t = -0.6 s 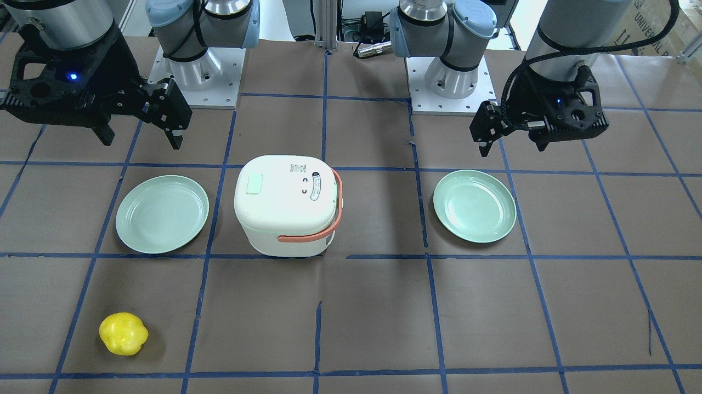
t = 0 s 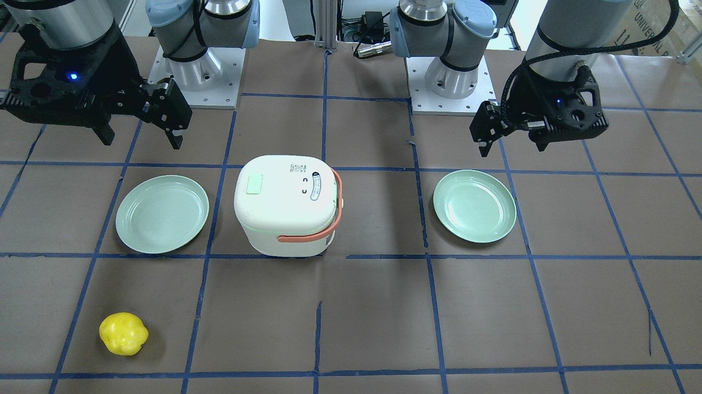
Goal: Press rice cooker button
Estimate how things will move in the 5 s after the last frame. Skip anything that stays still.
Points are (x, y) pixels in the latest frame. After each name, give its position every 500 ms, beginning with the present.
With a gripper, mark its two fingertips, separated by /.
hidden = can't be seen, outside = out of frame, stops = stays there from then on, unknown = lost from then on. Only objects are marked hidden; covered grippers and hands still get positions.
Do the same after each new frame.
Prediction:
robot's right gripper: (176, 145)/(113, 140) (177, 144)/(113, 140) (177, 146)/(114, 142) (178, 148)/(115, 144) (185, 146)/(126, 142) (193, 146)/(165, 145) (230, 170)/(229, 170) (248, 183)/(248, 183) stops

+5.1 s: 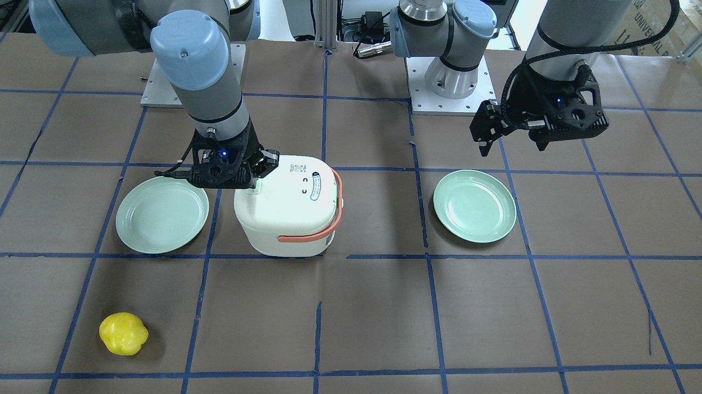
white rice cooker lid: (286, 190) (286, 190) (288, 188) (292, 182) (297, 176) (303, 170) (313, 168) (323, 166) stops
robot's right gripper: (252, 184)/(252, 184) (253, 185)/(252, 185) (253, 185)/(253, 185) (255, 186)/(255, 186) (251, 175)/(247, 175) (231, 133)/(199, 133) (189, 141)/(131, 137) (202, 153)/(146, 149) stops

